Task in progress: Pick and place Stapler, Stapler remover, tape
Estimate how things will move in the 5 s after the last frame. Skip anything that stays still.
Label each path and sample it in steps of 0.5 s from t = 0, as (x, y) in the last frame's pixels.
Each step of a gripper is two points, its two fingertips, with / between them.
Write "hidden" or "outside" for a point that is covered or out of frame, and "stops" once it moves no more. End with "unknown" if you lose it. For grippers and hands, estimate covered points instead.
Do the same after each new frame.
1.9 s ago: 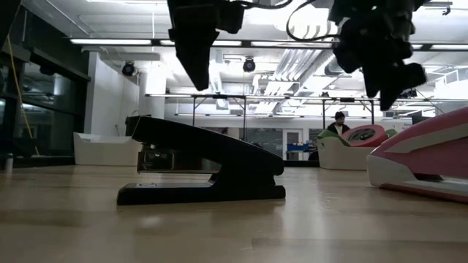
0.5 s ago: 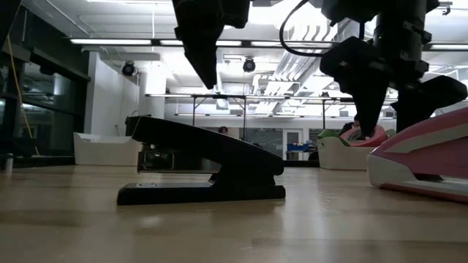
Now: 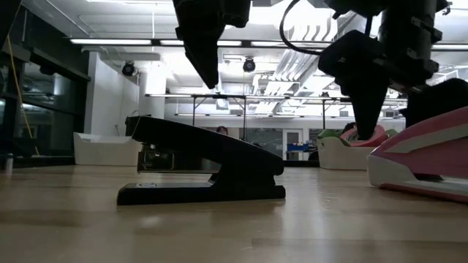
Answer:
pink and white stapler: (430, 156) (430, 156) (434, 156) (418, 126) (359, 84) (315, 54) (294, 29) (272, 4) (254, 2) (239, 1) (229, 1)
robot's left gripper: (211, 83)/(213, 78) (210, 84)/(213, 78) (211, 83)/(213, 78) (210, 83)/(213, 78) (200, 73)/(206, 70) (217, 49)/(227, 33) (242, 13)/outside (245, 2)/outside outside stops
robot's right gripper: (366, 142)/(409, 158) (389, 186)/(439, 197) (409, 191)/(434, 196) (361, 149)/(380, 158) (308, 79)/(320, 88) (264, 26)/(271, 34) outside/(262, 2) outside outside outside outside

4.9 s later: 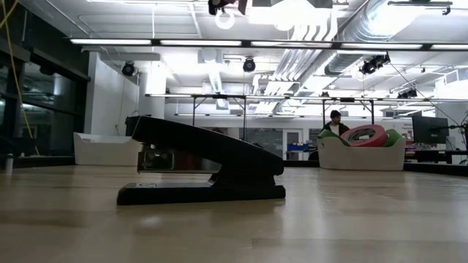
pink and white stapler: (230, 1) (228, 0) (227, 0) (227, 0) (227, 0) (212, 1) (179, 3) (148, 3) (114, 3) (47, 18) (9, 38)
robot's left gripper: outside outside outside outside outside (235, 4)/outside (192, 15)/(196, 8) (136, 18)/(139, 8) outside outside outside
robot's right gripper: outside outside outside outside outside outside outside outside/(258, 1) outside/(260, 7) stops

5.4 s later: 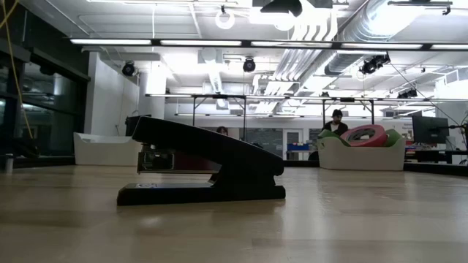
robot's left gripper: outside outside outside outside outside outside outside outside/(11, 1) (33, 15)/outside (62, 23)/outside (63, 25)/outside
robot's right gripper: outside/(260, 11) (255, 0)/(261, 15) (258, 7)/(264, 22) (260, 12)/(268, 26) (261, 14)/(269, 29) (264, 17)/(271, 31) (260, 32)/(264, 47) (269, 58)/(257, 72) (282, 67)/(260, 76) (257, 100)/(231, 107) (292, 203)/(243, 190)

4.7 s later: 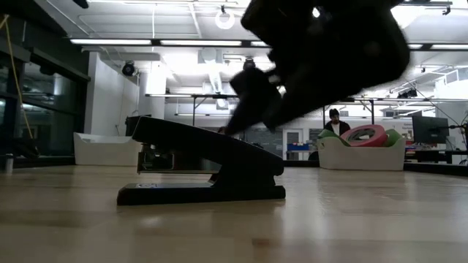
black stapler: (205, 163) (205, 163) (205, 163) (206, 161) (206, 125) (216, 38) hidden hidden hidden hidden hidden
robot's left gripper: (68, 24)/outside (63, 25)/outside (62, 25)/outside (62, 25)/outside (65, 24)/outside (90, 11)/outside outside outside outside outside outside
robot's right gripper: (265, 124)/(228, 131) (286, 205)/(242, 191) (256, 190)/(228, 182) (246, 187)/(235, 184) (236, 143)/(232, 147) (228, 47)/(228, 55) outside outside outside outside outside

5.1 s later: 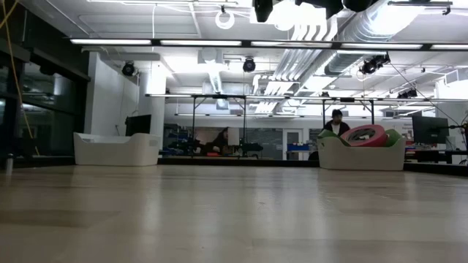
black stapler: hidden hidden hidden hidden hidden hidden (116, 1) (30, 7) hidden hidden hidden
robot's left gripper: outside outside outside outside outside outside outside (31, 6)/outside outside outside outside
robot's right gripper: outside outside outside outside outside outside outside/(252, 5) outside/(253, 12) outside/(254, 22) (255, 2)/(255, 26) (257, 7)/(257, 31)

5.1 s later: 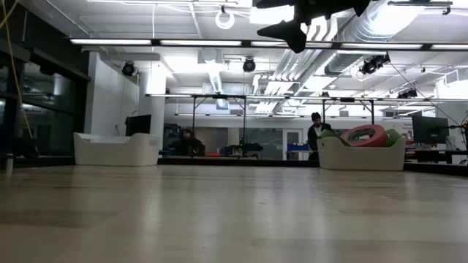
robot's left gripper: outside outside outside (76, 21)/outside (139, 30)/(150, 16) (134, 35)/(143, 22) (123, 72)/(130, 57) (112, 91)/(121, 77) (103, 95)/(113, 84) (105, 96)/(114, 85) (109, 97)/(116, 84)
robot's right gripper: (257, 7)/(257, 31) (258, 11)/(259, 35) (259, 11)/(259, 35) (276, 13)/(279, 33) (296, 30)/(296, 52) (318, 48)/(317, 71) (320, 51)/(318, 73) (317, 57)/(315, 80) (331, 71)/(330, 92) (331, 79)/(332, 98) (331, 80)/(332, 99)

